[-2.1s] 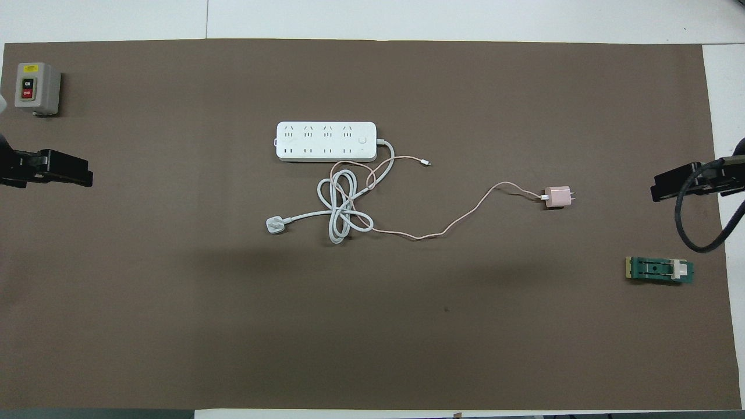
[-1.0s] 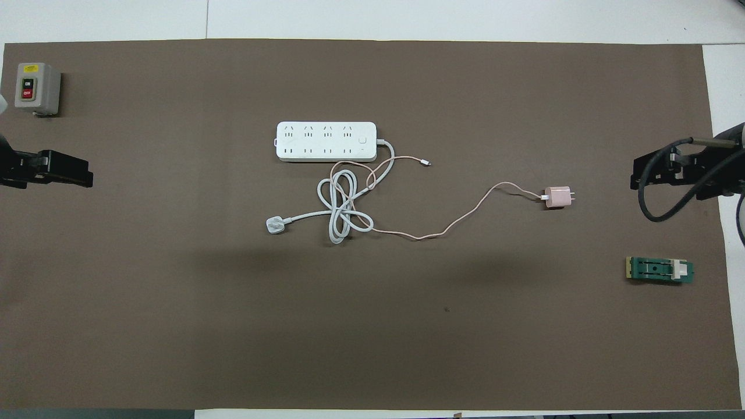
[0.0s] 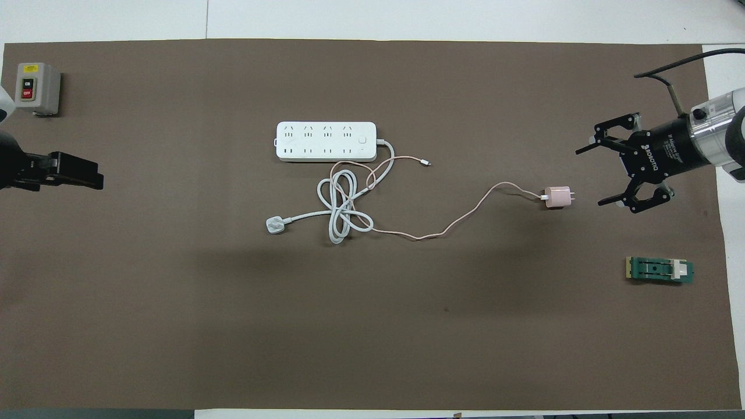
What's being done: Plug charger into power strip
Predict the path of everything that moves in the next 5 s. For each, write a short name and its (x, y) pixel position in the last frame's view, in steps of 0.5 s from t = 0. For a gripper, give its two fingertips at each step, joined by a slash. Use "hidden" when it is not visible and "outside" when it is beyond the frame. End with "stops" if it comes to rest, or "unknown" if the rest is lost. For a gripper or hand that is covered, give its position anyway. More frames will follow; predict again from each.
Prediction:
pink charger: (558, 197) (558, 197) (558, 197) (558, 197) (557, 201) (553, 196) (544, 175) (460, 139) (368, 148) (341, 153) (334, 155)
robot's left gripper: (117, 187)/(63, 191) (176, 180)/(142, 190) (196, 176)/(182, 186) (209, 171)/(202, 182) (208, 163)/(207, 177) (213, 147)/(216, 164) (232, 150)/(238, 163) (263, 152)/(270, 162) (312, 159)/(316, 170) (322, 157)/(324, 168) (333, 154)/(334, 165)
robot's right gripper: (601, 206)/(583, 160) (585, 223)/(571, 182) (572, 225)/(562, 185) (564, 221)/(556, 182) (555, 213)/(552, 193) (549, 206)/(545, 187) (527, 171)/(521, 149) (450, 153)/(445, 129) (366, 162)/(362, 137) (339, 168)/(336, 143) (332, 171)/(329, 146)

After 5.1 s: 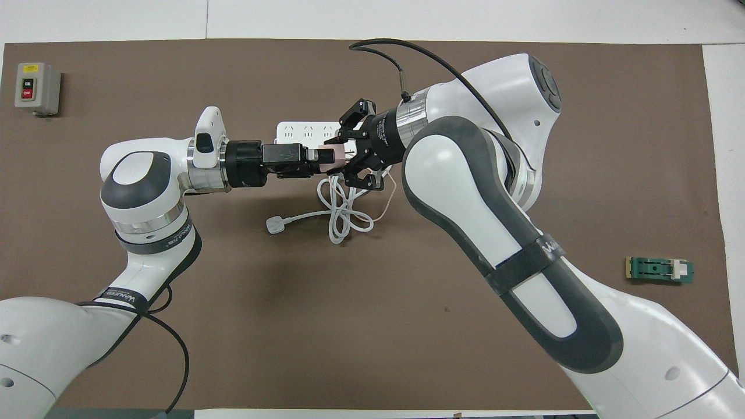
pink charger: (333, 155) (333, 155) (333, 155) (322, 154) (291, 154) (260, 151) (260, 140) (271, 135) (271, 135) hidden hidden
robot's left gripper: (332, 154)/(333, 164) (329, 152)/(330, 161) (335, 155)/(336, 158) (331, 156)/(332, 158) (297, 158)/(294, 158) (252, 160)/(246, 152) (268, 147)/(261, 134) (262, 140)/(260, 126) (266, 141)/(266, 128) (275, 154)/(273, 140) (279, 153)/(276, 140)
robot's right gripper: (332, 171)/(329, 146) (332, 171)/(329, 146) (331, 171)/(329, 145) (338, 175)/(336, 131) (368, 152)/(370, 101) (448, 135)/(448, 81) (510, 152)/(491, 102) (600, 160)/(558, 127) (686, 157)/(623, 151) (719, 196)/(650, 197) (706, 198)/(639, 199)

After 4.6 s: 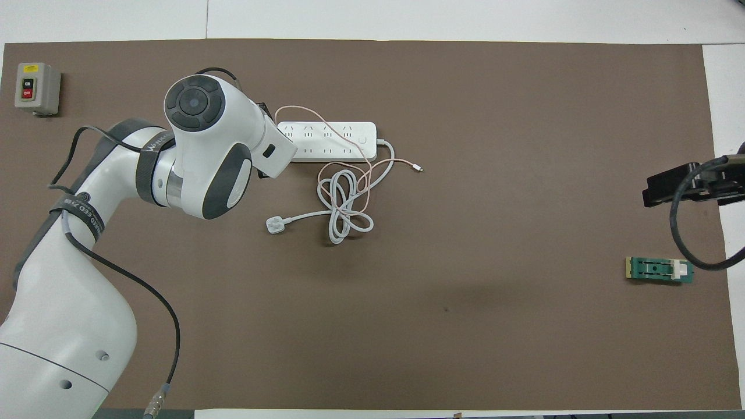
robot's left gripper: (277, 153)/(275, 140) (280, 154)/(278, 141) (282, 153)/(279, 140) (284, 153)/(281, 140) (284, 154)/(282, 142) (284, 155)/(282, 143) (284, 155)/(282, 142) (285, 155)/(285, 142) (285, 155)/(285, 142) (289, 160)/(290, 142) (271, 153)/(269, 110)
robot's right gripper: (715, 202)/(647, 203) (705, 195)/(639, 196) (706, 188)/(639, 190) (706, 188)/(639, 190) (710, 189)/(643, 189) (719, 189)/(651, 188) (720, 189)/(653, 188) (724, 189)/(657, 188) stops

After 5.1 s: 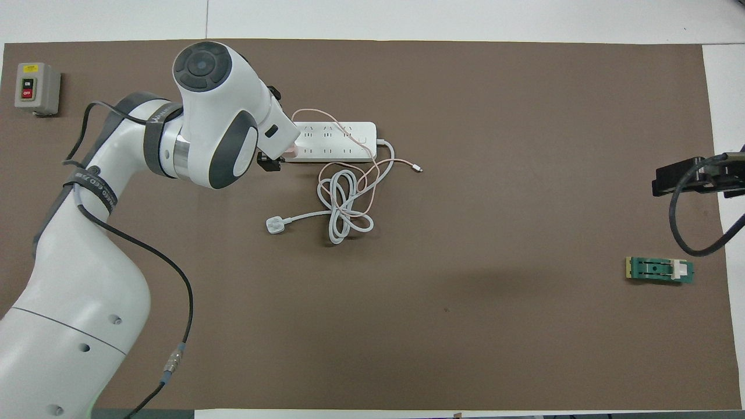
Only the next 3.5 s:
robot's left gripper: (259, 149)/(255, 105) (208, 151)/(186, 104) (118, 162)/(73, 124) (108, 167)/(49, 155) (98, 168)/(36, 172) (79, 172)/(17, 178) (80, 185)/(16, 190) (80, 186)/(17, 191)

